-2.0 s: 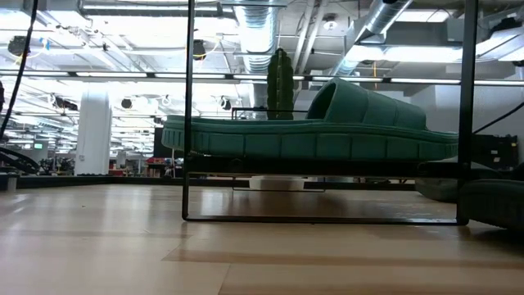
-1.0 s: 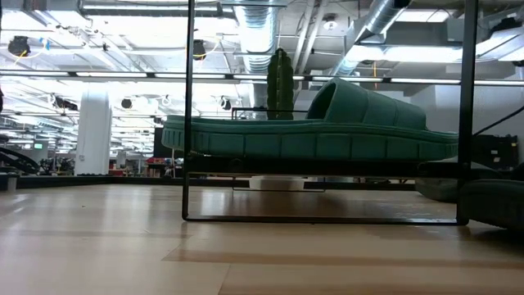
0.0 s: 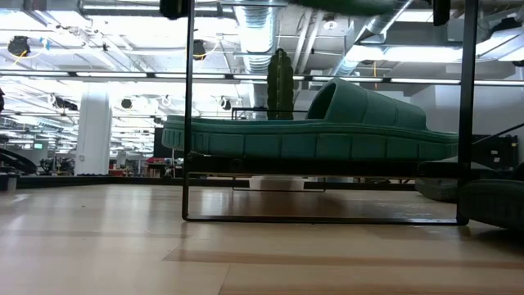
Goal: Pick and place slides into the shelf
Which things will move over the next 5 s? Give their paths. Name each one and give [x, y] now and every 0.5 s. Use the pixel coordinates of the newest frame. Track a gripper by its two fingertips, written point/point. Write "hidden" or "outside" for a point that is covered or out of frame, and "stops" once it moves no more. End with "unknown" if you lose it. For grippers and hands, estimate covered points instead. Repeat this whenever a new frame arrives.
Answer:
green slide sandal: [314, 127] [314, 127] [314, 127] [314, 127] [315, 127] [320, 126] [327, 125] stops
green slide sandal: [332, 2] [299, 12] [280, 46] [272, 75] [276, 93] [283, 106] [287, 112] [288, 114] [285, 117] [282, 121] [279, 127]
black metal shoe rack: [327, 119] [327, 119] [327, 119] [327, 119] [327, 119] [331, 119] [338, 120] stops
robot's left gripper: outside [239, 7]/[241, 0] [215, 40]/[216, 33] [201, 67]/[203, 60] [206, 85]/[209, 78] [229, 103]/[232, 95] [229, 108]/[232, 100] [227, 112]/[230, 105] [219, 123]/[226, 105] [213, 129]/[222, 106] [205, 141]/[216, 118]
robot's right gripper: outside outside outside/[392, 1] stops

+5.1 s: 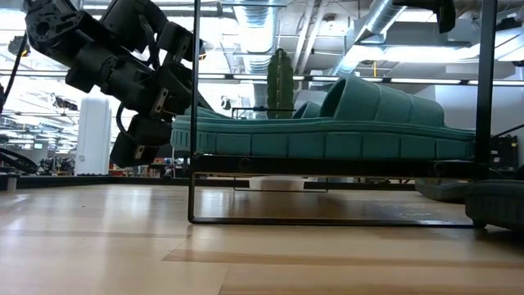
green slide sandal: [278, 128] [278, 129] [275, 134] [274, 136] stops
robot's left gripper: [205, 142]/[216, 120] [203, 144]/[214, 122] [195, 154]/[207, 132] [193, 160]/[205, 139] [194, 162]/[210, 133] [177, 176]/[194, 150] [182, 158]/[197, 130] [170, 150]/[184, 123] [159, 143]/[174, 118] [157, 134]/[158, 132] [163, 144]/[163, 144]

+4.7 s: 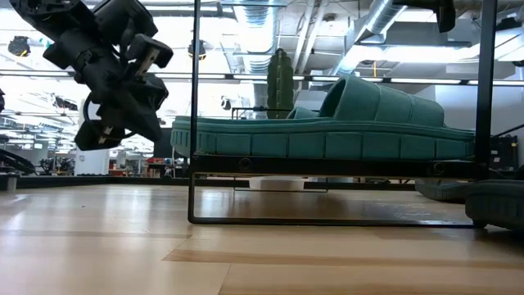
robot's left gripper: [160, 139]/[161, 138] [167, 144]/[167, 144] [181, 150]/[181, 150] [199, 144]/[199, 144] [197, 141]/[197, 141] [202, 131]/[202, 131] [206, 129]/[206, 129] [182, 116]/[182, 116] [171, 115]/[171, 115] [153, 131]/[153, 131] [152, 131]/[152, 131]
robot's right gripper: outside/[392, 0] outside outside outside outside outside outside [385, 51]/[385, 51] [375, 105]/[375, 105] [367, 142]/[367, 142] [364, 152]/[364, 152]

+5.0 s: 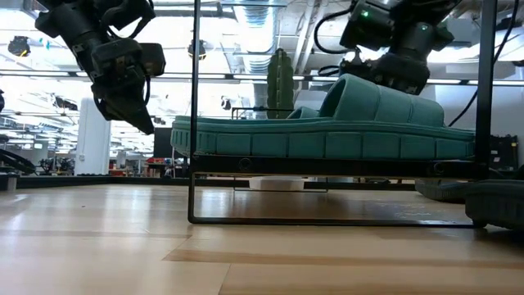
robot's left gripper: [152, 131]/[152, 131] [152, 131]/[152, 131] [165, 124]/[165, 124] [186, 137]/[186, 137] [188, 131]/[188, 131] [188, 137]/[188, 137] [195, 132]/[195, 132] [202, 146]/[202, 146] [204, 144]/[204, 144] [205, 138]/[205, 138] [205, 136]/[205, 136]
robot's right gripper: [364, 152]/[364, 152] [382, 149]/[382, 149] [349, 134]/[349, 134] [343, 117]/[343, 117] [344, 114]/[344, 114] [345, 114]/[345, 114] [346, 112]/[346, 112] [349, 97]/[349, 97] [351, 89]/[351, 89] stops

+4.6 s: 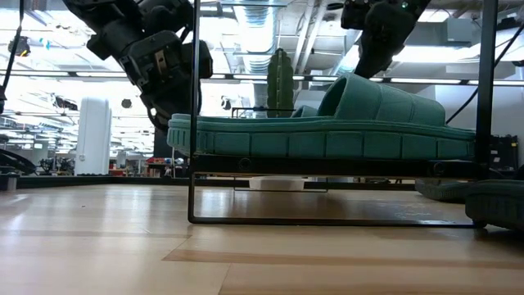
black slide sandal: [460, 180] [460, 180] [460, 180] [460, 180] [460, 180] [460, 180] [460, 180] [460, 180] [455, 180] [449, 180] [445, 179]
robot's left gripper: [206, 136]/[206, 136] [205, 137]/[205, 137] [206, 133]/[206, 133] [190, 124]/[190, 124] [181, 27]/[181, 27] outside outside outside outside outside outside
robot's right gripper: [351, 88]/[351, 88] [353, 88]/[353, 88] [354, 89]/[354, 89] [391, 102]/[391, 102] [431, 114]/[431, 114] [478, 133]/[478, 133] [496, 147]/[496, 147] [512, 168]/[512, 168] [480, 178]/[480, 178] [418, 177]/[418, 177] [394, 142]/[394, 142]

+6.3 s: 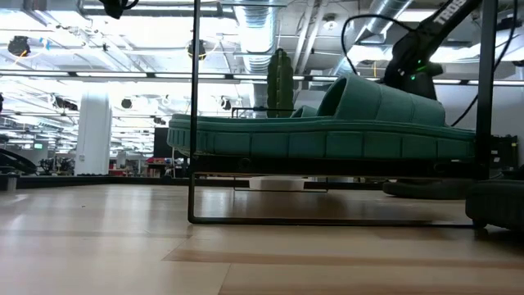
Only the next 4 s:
black slide sandal: [445, 179] [443, 169] [440, 148] [408, 116] [347, 100] [311, 102] [282, 102] [279, 102] [277, 100]
robot's right gripper: [428, 179]/[438, 179] [434, 172]/[434, 172] [429, 133]/[429, 133] [397, 85]/[397, 86] [343, 69]/[343, 69] [297, 76]/[297, 76] [284, 86]/[284, 86] [281, 84]/[281, 84] [280, 83]/[280, 83]

